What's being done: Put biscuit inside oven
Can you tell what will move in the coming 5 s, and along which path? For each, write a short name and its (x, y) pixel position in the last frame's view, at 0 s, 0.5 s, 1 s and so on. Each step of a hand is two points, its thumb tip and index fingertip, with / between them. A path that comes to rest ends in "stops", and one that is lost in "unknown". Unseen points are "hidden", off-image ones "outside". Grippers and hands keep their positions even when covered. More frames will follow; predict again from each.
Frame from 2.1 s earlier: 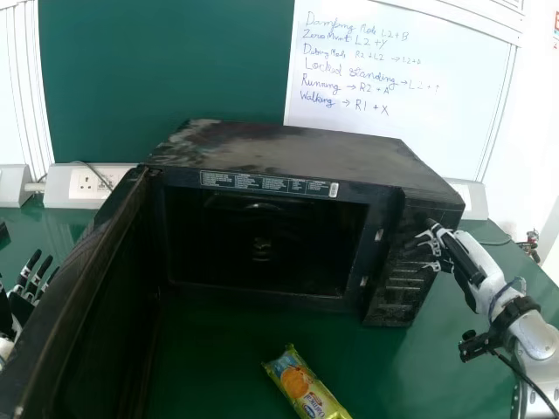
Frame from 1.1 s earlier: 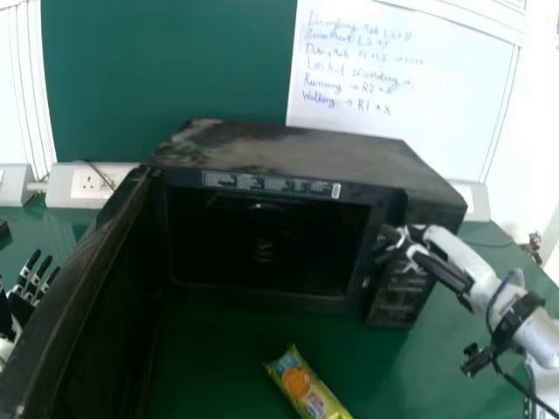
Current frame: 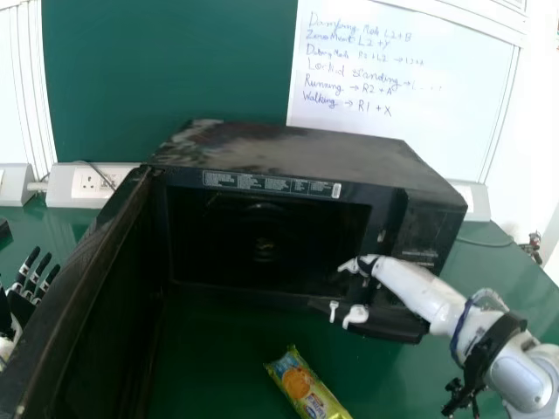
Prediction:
right robot hand: (309, 303)/(329, 279) (298, 345)/(325, 308) (289, 379)/(316, 334) (283, 403)/(309, 358) (292, 414)/(324, 373) (293, 417)/(325, 375) (287, 417)/(319, 373) (285, 417)/(320, 377) (285, 417)/(323, 382) (289, 408)/(321, 381) (292, 401)/(321, 380)

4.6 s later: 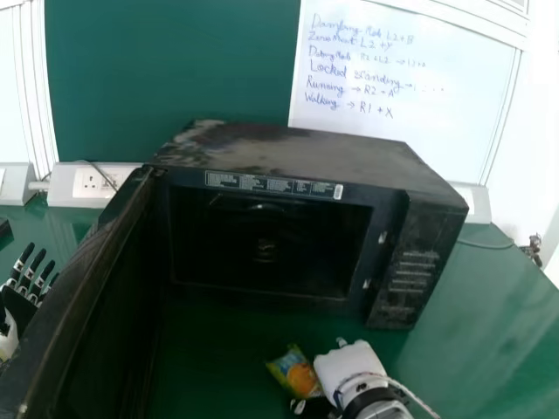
yellow biscuit packet: (311, 390) (313, 389) (314, 388) (312, 388) (307, 389) (302, 389) (306, 386) (308, 384) (311, 381) (308, 386) (300, 382)
right robot hand: (291, 404)/(320, 381) (293, 400)/(321, 379) (295, 396)/(322, 378) (290, 396)/(319, 379) (285, 397)/(314, 379) (281, 397)/(310, 379) (282, 392)/(308, 374) (283, 386)/(310, 371) (284, 380)/(316, 368) (281, 385)/(313, 372) (275, 373)/(307, 360)

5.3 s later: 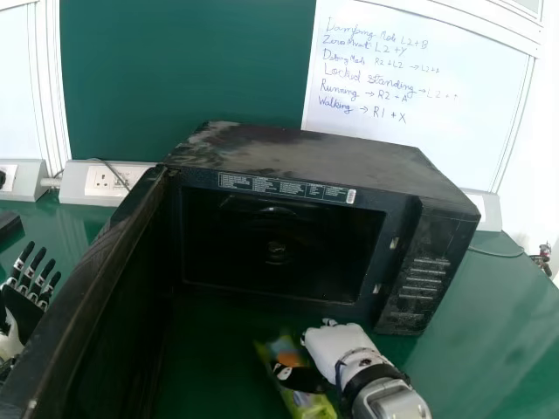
right robot hand: (272, 363)/(304, 350) (273, 353)/(305, 343) (272, 364)/(304, 350) (265, 394)/(306, 361) (267, 389)/(309, 361) (266, 383)/(310, 357) (265, 383)/(307, 358) (262, 385)/(303, 360) (259, 389)/(298, 362) (260, 386)/(294, 362) (261, 381)/(292, 362)

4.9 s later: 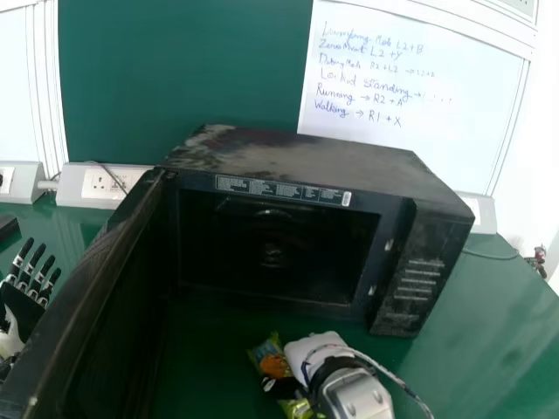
yellow biscuit packet: (285, 379) (283, 379) (283, 382) (283, 370) (280, 349) (274, 326) (263, 294) (253, 273) (246, 254) (257, 246) (271, 248)
right robot hand: (261, 381)/(292, 362) (261, 381)/(291, 362) (260, 384)/(293, 367) (259, 369)/(293, 353) (256, 347)/(289, 332) (250, 323)/(284, 310) (240, 291)/(273, 278) (231, 269)/(263, 258) (225, 251)/(259, 240) (237, 240)/(269, 234) (251, 241)/(282, 236)

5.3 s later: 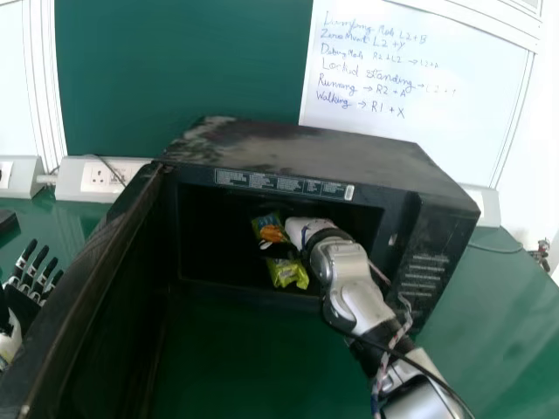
yellow biscuit packet: (279, 250) (288, 246) (292, 244) (293, 242) (295, 242) (294, 246) (286, 254) stops
right robot hand: (259, 243)/(290, 238) (269, 238)/(300, 236) (274, 235)/(305, 234) (276, 233)/(306, 234) (278, 234)/(308, 235) (276, 238)/(308, 237) (265, 241)/(300, 232) (261, 258)/(296, 241) (257, 275)/(292, 249) (257, 292)/(291, 258) (273, 302)/(303, 267)

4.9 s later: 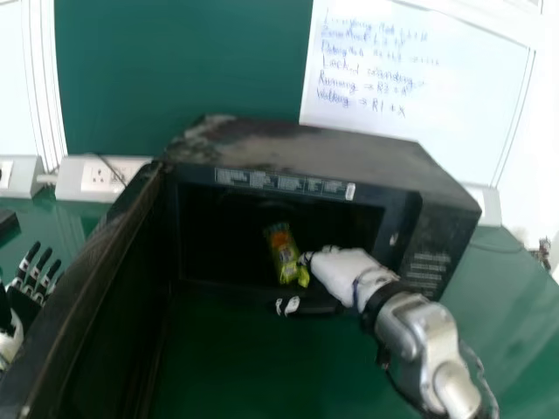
black microwave oven door: (98, 316) (98, 316) (98, 316) (98, 316) (98, 316) (99, 316) (118, 317) (190, 318) (243, 303) (275, 287) (281, 276)
left robot hand: (0, 271)/(38, 243) (0, 271)/(38, 244) (0, 260)/(45, 243) (1, 250)/(52, 241) (5, 244)/(61, 242) (22, 249)/(81, 248) (43, 252)/(104, 252) (67, 251)/(132, 253) (86, 252)/(152, 254) (112, 247)/(173, 252) (153, 233)/(199, 245)
right robot hand: (267, 306)/(300, 267) (294, 288)/(318, 268) (338, 265)/(354, 266) (381, 241)/(389, 264) (416, 233)/(417, 264) (430, 247)/(432, 280) (437, 250)/(440, 285) (440, 253)/(445, 287) stops

